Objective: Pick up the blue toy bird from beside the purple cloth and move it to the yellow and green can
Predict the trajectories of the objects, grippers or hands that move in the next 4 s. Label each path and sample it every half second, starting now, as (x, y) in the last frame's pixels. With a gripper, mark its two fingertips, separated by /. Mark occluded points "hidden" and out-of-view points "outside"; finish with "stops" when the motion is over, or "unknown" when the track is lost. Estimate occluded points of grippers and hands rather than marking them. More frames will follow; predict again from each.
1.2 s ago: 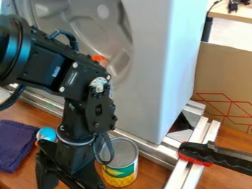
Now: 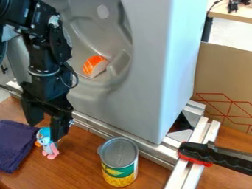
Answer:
blue toy bird: (47, 142) (47, 142) (47, 142) (47, 142) (43, 142) (54, 164) (79, 182) (102, 188) (108, 187)
black robot gripper: (34, 125)/(56, 140) (32, 125)/(53, 141) (30, 126)/(50, 141) (34, 135)/(54, 147) (31, 135)/(47, 146) (40, 157)/(58, 171) (45, 170)/(65, 186) outside outside

